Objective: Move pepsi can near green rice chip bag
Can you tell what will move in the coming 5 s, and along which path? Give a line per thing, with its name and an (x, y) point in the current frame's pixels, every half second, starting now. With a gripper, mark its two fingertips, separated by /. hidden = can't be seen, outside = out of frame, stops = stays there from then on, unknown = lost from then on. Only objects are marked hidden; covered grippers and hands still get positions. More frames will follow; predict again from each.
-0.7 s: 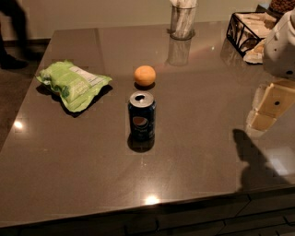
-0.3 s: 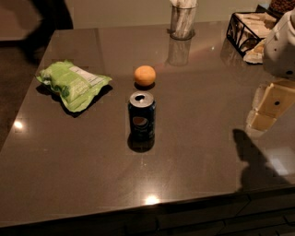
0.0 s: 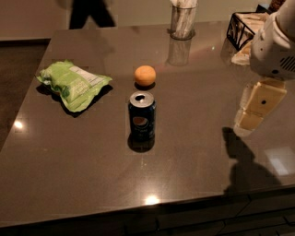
blue Pepsi can: (142, 116) (142, 116) (142, 116) (142, 116) (142, 116) (142, 116) (142, 115) (139, 109) (124, 101) (109, 97) (100, 98)
robot gripper: (240, 133)/(233, 60) (204, 132)/(205, 62) (178, 134)/(182, 67) (155, 137)/(163, 73) (133, 141)/(144, 79) (129, 139)/(139, 89) (131, 127)/(136, 99) (129, 115)/(132, 98) (114, 107)/(118, 91) (98, 102)/(103, 86) (91, 103)/(95, 87)

